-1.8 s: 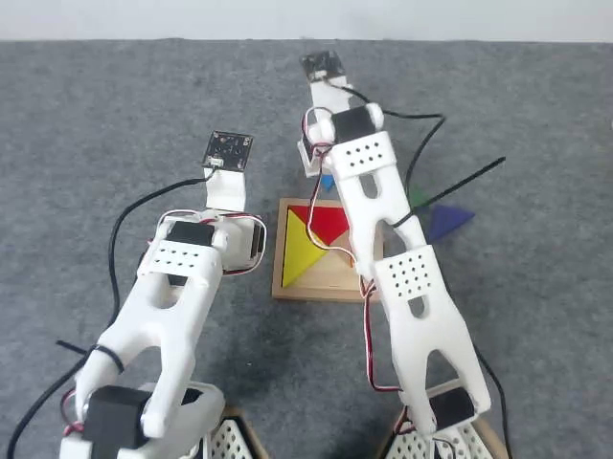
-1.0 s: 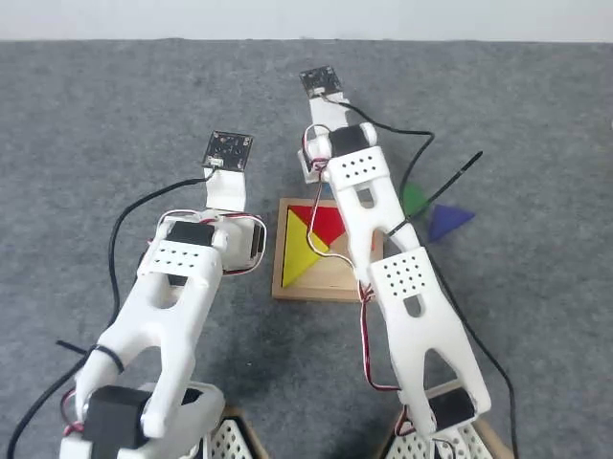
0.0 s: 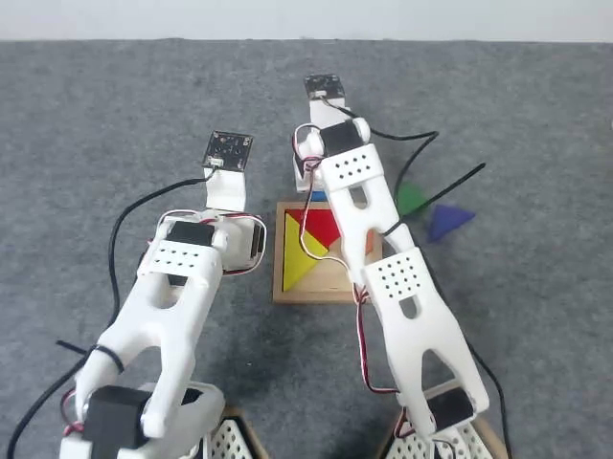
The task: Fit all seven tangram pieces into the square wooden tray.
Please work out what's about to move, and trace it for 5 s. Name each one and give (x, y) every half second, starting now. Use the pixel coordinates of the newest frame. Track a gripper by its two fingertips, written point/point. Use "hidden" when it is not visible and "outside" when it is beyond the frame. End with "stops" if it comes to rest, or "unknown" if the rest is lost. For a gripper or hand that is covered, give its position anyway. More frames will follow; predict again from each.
small blue triangle: (322, 194) (319, 195) (315, 197) (310, 202) (310, 205) (309, 206) (309, 206) (239, 229) (236, 229) hidden hidden
square wooden tray: (329, 252) (329, 252) (328, 254) (328, 260) (329, 264) stops
large red triangle: (327, 224) (327, 224) (325, 225) (324, 230) (326, 234) stops
large yellow triangle: (300, 251) (300, 251) (299, 254) (299, 260) (300, 264) stops
left gripper: (251, 254)/(228, 252) (251, 254)/(228, 252) (251, 254)/(228, 252) (251, 254)/(228, 252) (251, 254)/(228, 252) (251, 254)/(228, 252) (243, 251)/(220, 251) (146, 207)/(119, 214) (182, 207)/(149, 208) (235, 233)/(200, 225) (252, 243)/(217, 235)
right gripper: (319, 188)/(334, 186) (315, 190)/(331, 189) (313, 190)/(329, 190) (311, 192)/(328, 192) (307, 195)/(323, 197) (304, 195)/(320, 199) (304, 191)/(320, 194) (239, 226)/(255, 222) (299, 206)/(329, 199) (402, 245)/(432, 235) (441, 260)/(467, 248)

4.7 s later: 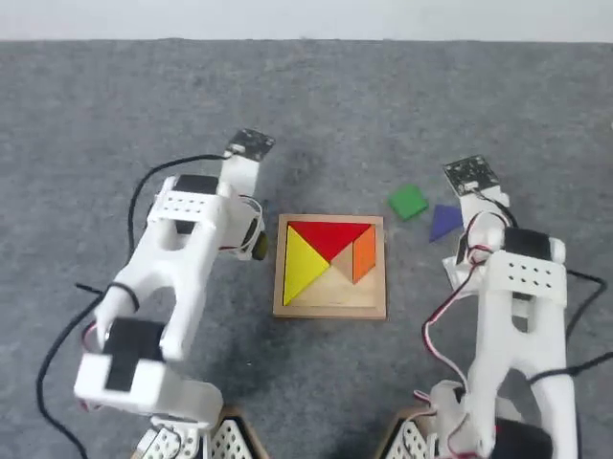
green square: (408, 202) (410, 203) (412, 203) (414, 206) (416, 210) (416, 211) (414, 210) hidden hidden (435, 177) (421, 165)
left gripper: (262, 251)/(226, 238) (246, 239)/(211, 233) (231, 227)/(197, 227) (222, 220)/(188, 224) stops
right gripper: (454, 276)/(481, 266) (432, 249)/(457, 236) (410, 222)/(434, 207) (399, 206)/(423, 191) (405, 207)/(431, 197) (406, 208)/(432, 203) (401, 206)/(428, 209) (396, 208)/(423, 213) (396, 212)/(423, 216) (404, 192)/(431, 199) (401, 159)/(428, 171)

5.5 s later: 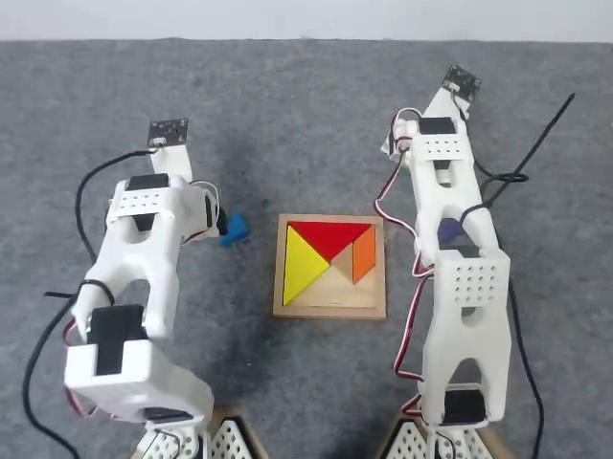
green square: (421, 164) (420, 164) (417, 164) (414, 164) (412, 164) (412, 164) (413, 166) (410, 178) (405, 193) (405, 201) (409, 203)
right gripper: (401, 157)/(427, 172) (406, 169)/(431, 179) (403, 164)/(427, 177) (399, 158)/(423, 175) (399, 147)/(422, 166) (401, 132)/(424, 152) (396, 145)/(420, 161) (394, 148)/(418, 165) (393, 147)/(416, 165) (394, 158)/(417, 178) (397, 178)/(418, 200)

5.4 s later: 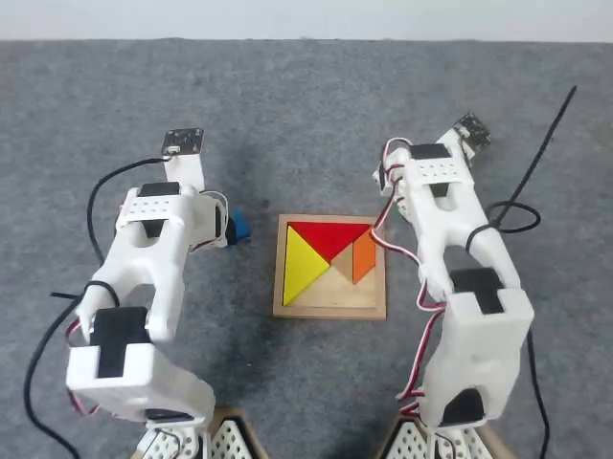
green square: (412, 206) (408, 201) (407, 203) (407, 173) (370, 212) (332, 285) (326, 293) (330, 287) stops
right gripper: (398, 194)/(420, 217) (398, 184)/(420, 208) (398, 189)/(421, 211) (398, 158)/(424, 178) (352, 209)/(386, 207) (317, 294)/(347, 273) (311, 303)/(340, 280) (314, 300)/(344, 275) (423, 243)/(461, 237) (421, 208)/(450, 229) (430, 205)/(456, 229)

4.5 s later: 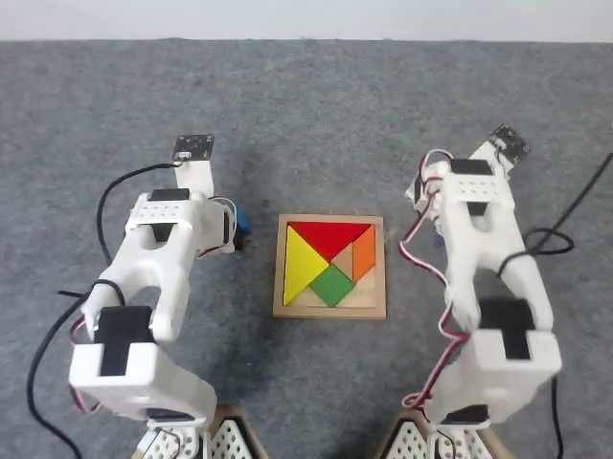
purple triangle: (455, 226) (453, 226) (452, 226) (451, 226) (450, 227) (448, 227) (447, 226) (446, 219) hidden hidden (418, 221)
right gripper: (421, 208)/(450, 229) (430, 205)/(456, 229) (425, 202)/(455, 216) (420, 199)/(454, 203) (420, 204)/(454, 205) (421, 211)/(453, 215) (424, 212)/(453, 220) (423, 208)/(452, 215) (386, 222)/(399, 207) (369, 233)/(377, 210) (400, 215)/(430, 209)

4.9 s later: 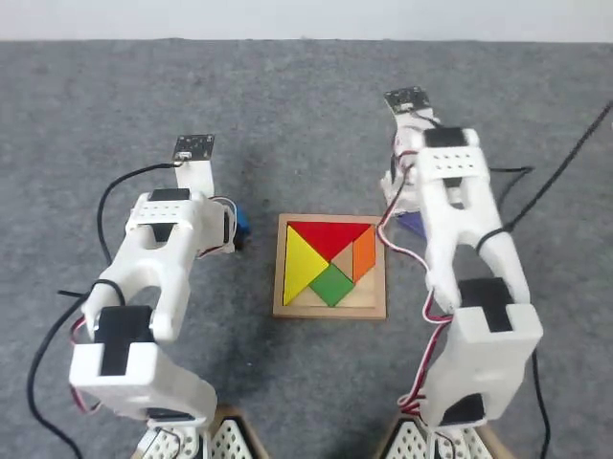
purple triangle: (419, 221) (416, 223) (416, 221) (393, 211) (378, 224) (370, 254) (363, 284) (359, 295) stops
left gripper: (240, 243)/(207, 242) (240, 243)/(207, 242) (240, 243)/(207, 242) (240, 243)/(207, 242) (240, 243)/(207, 242) (240, 243)/(207, 242) (240, 243)/(207, 242) (240, 243)/(207, 242) (240, 243)/(207, 242) (240, 243)/(207, 242) (222, 231)/(188, 233)
right gripper: (400, 214)/(431, 208) (397, 219)/(428, 214) (401, 217)/(429, 211) (378, 214)/(402, 201) (369, 232)/(383, 214) (373, 263)/(372, 243) (378, 294)/(361, 273) (377, 304)/(356, 283) (376, 299)/(354, 278) (360, 267)/(363, 240) (348, 284)/(371, 263)

